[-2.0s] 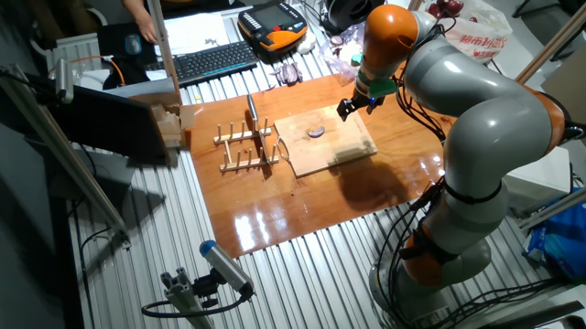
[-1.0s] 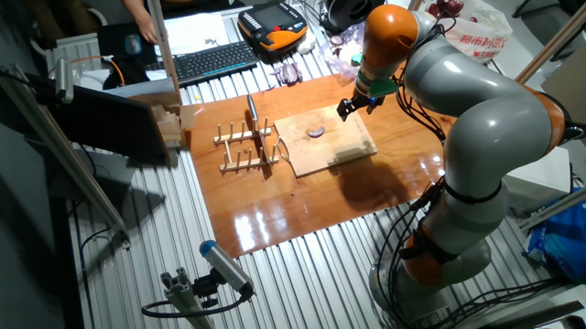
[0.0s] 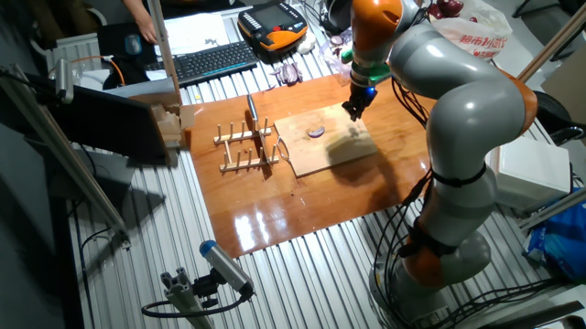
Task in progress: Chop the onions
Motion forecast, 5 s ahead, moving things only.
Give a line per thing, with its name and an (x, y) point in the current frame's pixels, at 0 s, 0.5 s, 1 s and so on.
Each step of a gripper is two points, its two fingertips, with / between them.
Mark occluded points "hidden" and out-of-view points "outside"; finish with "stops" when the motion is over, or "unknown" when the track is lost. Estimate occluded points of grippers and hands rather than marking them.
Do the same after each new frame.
gripper: (350, 121)/(355, 118) (353, 119)/(353, 119) (353, 119)/(353, 119) (353, 119)/(353, 119) (352, 119)/(352, 119) (352, 119)/(352, 119) (346, 115)/(346, 115) (330, 111)/(330, 111) (316, 121)/(316, 121) (301, 124)/(301, 124) (289, 127)/(289, 127)

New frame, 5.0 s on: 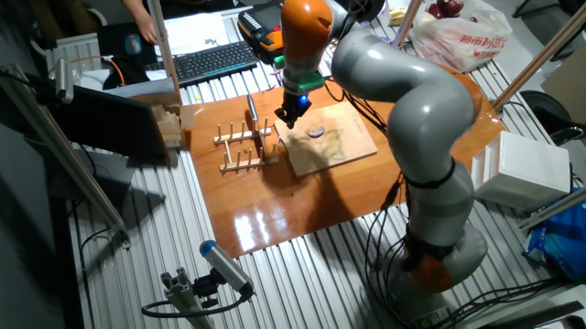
steel cleaver: (257, 130) (257, 130) (257, 130) (257, 130) (257, 130) (257, 130) (258, 130) (259, 131) (262, 133) (262, 126) (271, 122)
gripper: (289, 127)/(289, 127) (283, 126)/(286, 126) (264, 128)/(267, 128) (257, 128)/(264, 126) (253, 130)/(261, 128) (254, 133)/(262, 131) (255, 134)/(263, 131) (258, 134)/(262, 133) (260, 133)/(260, 133) (258, 128)/(259, 128) (269, 121)/(269, 121)

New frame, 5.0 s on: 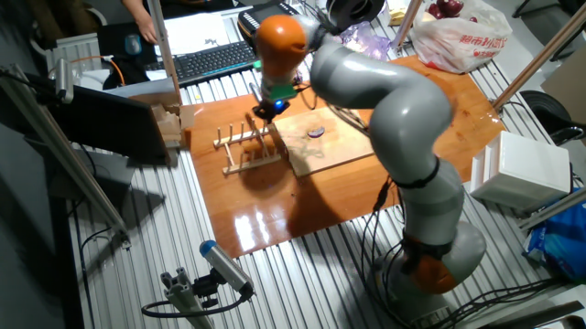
steel cleaver: (271, 122) (290, 117) (299, 118) (299, 118) (301, 119) (307, 121) (314, 123) (315, 126) stops
gripper: (269, 121)/(269, 121) (285, 112)/(285, 112) (296, 114)/(296, 113) (296, 114)/(296, 113) (296, 113)/(297, 113) (308, 115)/(308, 114) (311, 118)/(312, 118) (311, 122)/(312, 122) stops

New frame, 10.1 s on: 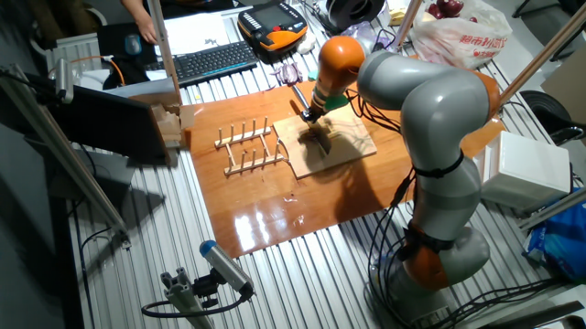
steel cleaver: (315, 126) (320, 118) (316, 118) (315, 121) (317, 118) (319, 116) (320, 116) (320, 121) (321, 122) (323, 119) (325, 116)
gripper: (310, 122)/(310, 122) (315, 115)/(315, 115) (312, 115)/(312, 115) (310, 116)/(311, 115) (309, 116)/(310, 116) (313, 112)/(313, 112) (315, 112)/(315, 112) (314, 119)/(315, 119) (313, 119)/(313, 119) (317, 110)/(318, 110) (318, 112)/(318, 111)

